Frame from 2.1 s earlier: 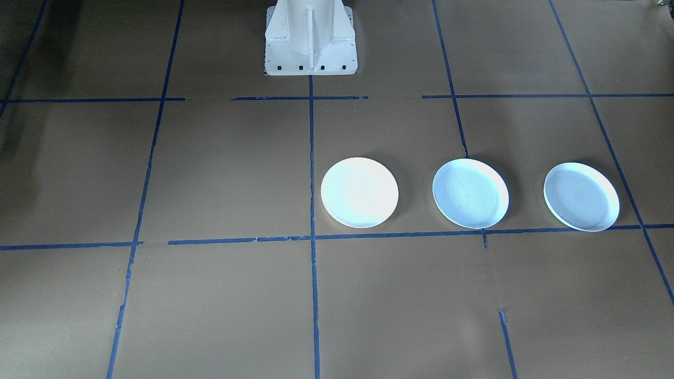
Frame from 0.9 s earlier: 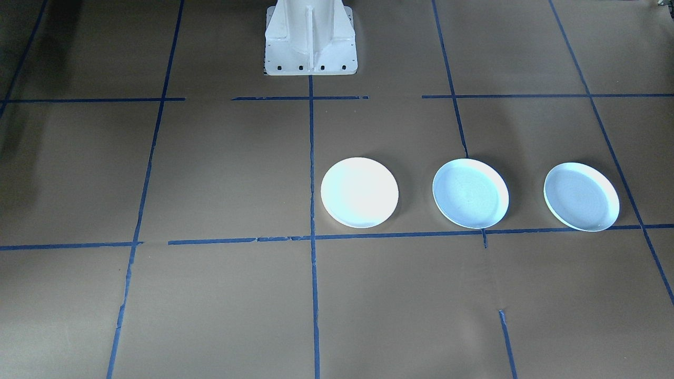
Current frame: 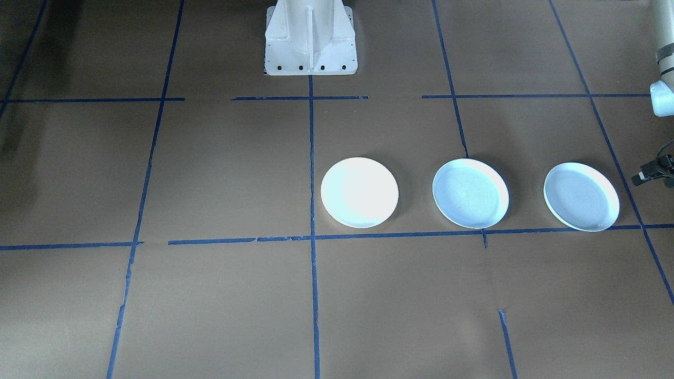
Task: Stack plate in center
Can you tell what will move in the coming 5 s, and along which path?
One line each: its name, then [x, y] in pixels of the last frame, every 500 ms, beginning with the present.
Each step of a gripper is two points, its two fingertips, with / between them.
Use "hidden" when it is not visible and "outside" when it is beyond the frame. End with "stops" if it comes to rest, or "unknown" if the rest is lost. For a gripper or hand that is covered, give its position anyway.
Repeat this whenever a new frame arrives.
light blue plate: [581, 197] [581, 197] [581, 197] [581, 195] [581, 182] [576, 176] [555, 182] [514, 191] [475, 199] [472, 192] [473, 189]
black robot gripper: [633, 180]/[637, 185] [609, 186]/[615, 190] [604, 190]/[610, 193] [604, 190]/[609, 194] [608, 179]/[612, 184] [606, 176]/[608, 180] [585, 182]/[588, 187] [545, 189]/[547, 195] [506, 197]/[509, 202] [504, 190]/[507, 195] [505, 187]/[507, 192]

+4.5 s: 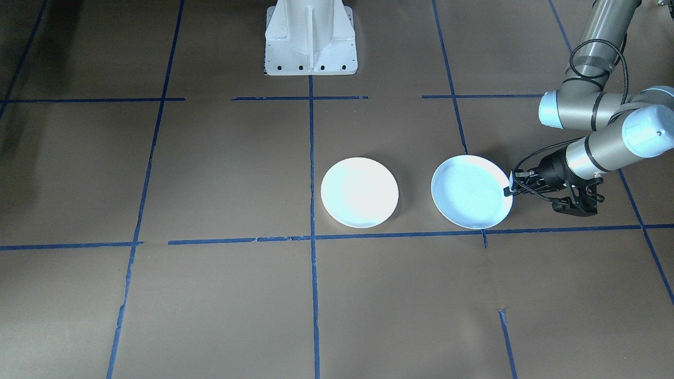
black robot gripper: [503, 189]/[507, 195] [505, 187]/[507, 192] [506, 185]/[508, 190] [506, 184]/[509, 189] [506, 185]/[509, 189] [502, 185]/[506, 189] [497, 185]/[502, 189] [478, 185]/[484, 189] [444, 183]/[451, 187] [410, 182]/[417, 185] [388, 182]/[394, 185]

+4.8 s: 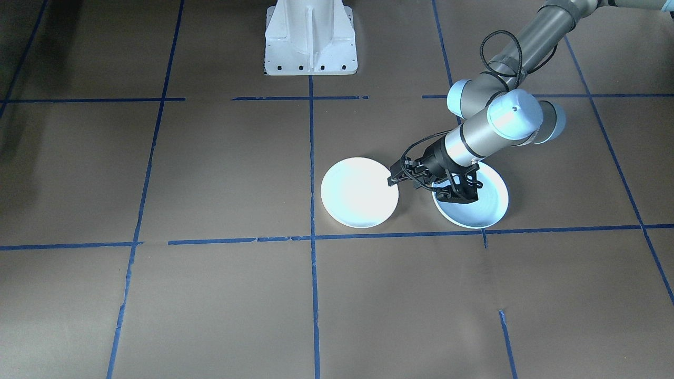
white plate: [359, 193] [358, 193] [356, 193] [355, 194] [396, 192] [443, 191] [468, 186] [477, 181] [477, 184] [477, 187] [474, 190]
black robot gripper: [388, 181]/[395, 184] [388, 183]/[394, 187] [388, 185]/[392, 189] [388, 187]/[391, 191] [430, 186]/[433, 191] [478, 185]/[480, 190] [503, 180]/[505, 185] [512, 175]/[514, 180] [511, 178]/[514, 182] stops

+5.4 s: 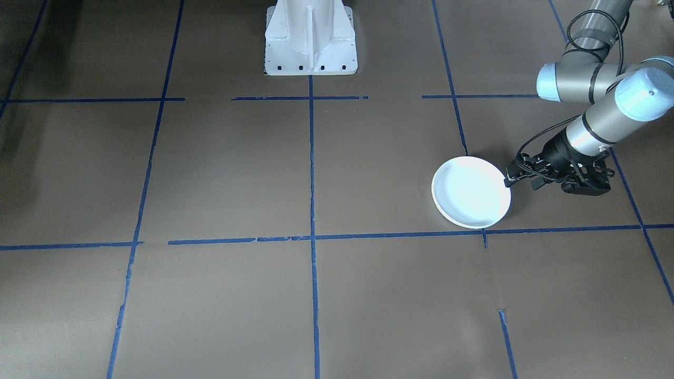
black robot gripper: [504, 182]/[512, 186] [577, 189]/[581, 194] outside outside outside outside outside outside outside outside outside

